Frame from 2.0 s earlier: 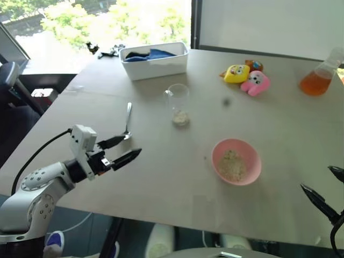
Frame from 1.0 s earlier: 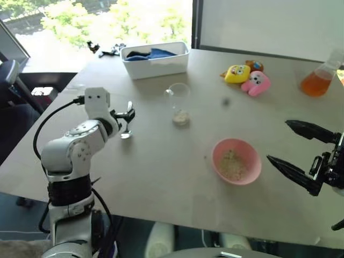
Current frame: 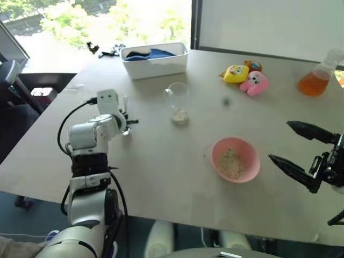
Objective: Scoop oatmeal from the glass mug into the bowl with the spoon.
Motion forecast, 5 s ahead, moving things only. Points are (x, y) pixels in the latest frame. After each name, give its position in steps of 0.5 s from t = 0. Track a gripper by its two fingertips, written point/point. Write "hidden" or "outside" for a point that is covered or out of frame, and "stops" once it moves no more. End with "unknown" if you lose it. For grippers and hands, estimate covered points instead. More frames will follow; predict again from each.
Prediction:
metal spoon: (126, 118) (149, 50) (190, 64) (201, 77) (242, 55) (256, 58) (257, 63) (240, 62) (229, 79) (220, 90) (225, 87)
glass mug: (178, 104) (179, 104) (179, 101) (178, 101) (176, 101) (176, 101) (180, 96) (195, 84) (204, 92) (212, 98) (214, 97)
left gripper: (124, 114)/(128, 114) (147, 50)/(151, 52) (188, 63)/(191, 67) (198, 77)/(200, 81) (135, 80)/(146, 87) (158, 92)/(167, 99) (168, 85)/(170, 88) (180, 71)/(182, 74) (192, 76)/(194, 79) (202, 78)/(204, 82) (203, 78)/(204, 82)
right gripper: (268, 155)/(286, 123) (227, 89)/(250, 71) (206, 61)/(219, 59) (203, 56)/(214, 54) (259, 30)/(265, 28) (273, 35)/(278, 34) (273, 42)/(278, 41) (249, 42)/(254, 41) (229, 65)/(234, 64) (212, 82)/(217, 80) (224, 75)/(227, 74)

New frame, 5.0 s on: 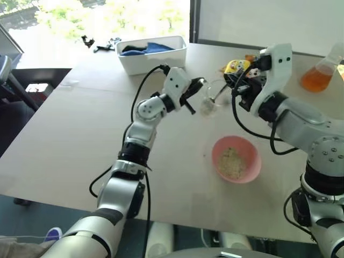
metal spoon: (225, 87) (233, 88) (226, 94) (230, 90) (233, 88) (237, 83) (239, 83) (243, 89) (252, 94) (259, 98) (266, 103)
glass mug: (214, 97) (216, 100) (218, 101) (218, 99) (218, 100) (218, 100) (217, 101) (214, 104) (214, 109) (214, 112) (215, 115)
left gripper: (203, 78)/(204, 82) (205, 80)/(206, 83) (210, 82)/(211, 85) (209, 80)/(210, 83) (207, 80)/(209, 83) (207, 80)/(209, 83) (206, 81)/(208, 83) (205, 84)/(207, 87) (207, 88)/(208, 92) (207, 92)/(208, 95) (210, 94)/(211, 97)
right gripper: (224, 75)/(227, 74) (234, 76)/(238, 74) (219, 89)/(223, 86) (228, 80)/(232, 78) (234, 75)/(238, 73) (240, 69)/(244, 68) (242, 70)/(246, 68) (254, 75)/(258, 73) (265, 81)/(269, 79) (275, 85)/(280, 83) (284, 92)/(288, 90)

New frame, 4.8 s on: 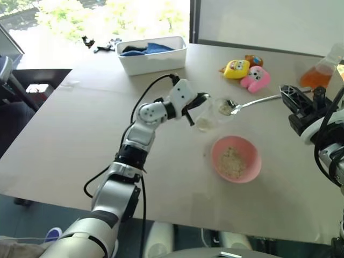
metal spoon: (263, 100) (271, 109) (278, 118) (282, 122) (283, 146) (274, 140) (265, 109) (244, 99) (197, 107) (176, 112) (176, 117)
glass mug: (213, 114) (218, 116) (223, 119) (225, 118) (220, 117) (213, 113) (213, 111) (215, 109) (190, 108) (171, 115) (169, 119)
left gripper: (207, 94)/(208, 97) (214, 94)/(215, 98) (221, 95)/(222, 99) (225, 94)/(225, 97) (218, 94)/(219, 97) (209, 90)/(210, 93) (206, 90)/(207, 93) (204, 91)/(206, 94) (176, 96)/(178, 99) (154, 102)/(161, 109) (147, 107)/(161, 118)
right gripper: (280, 88)/(285, 86) (289, 97)/(294, 96) (298, 107)/(302, 106) (303, 111)/(308, 110) (300, 135)/(304, 133) (271, 131)/(275, 127) (269, 96)/(273, 92) (250, 81)/(260, 76) (236, 136)/(253, 116) (242, 176)/(261, 146) (247, 183)/(267, 156)

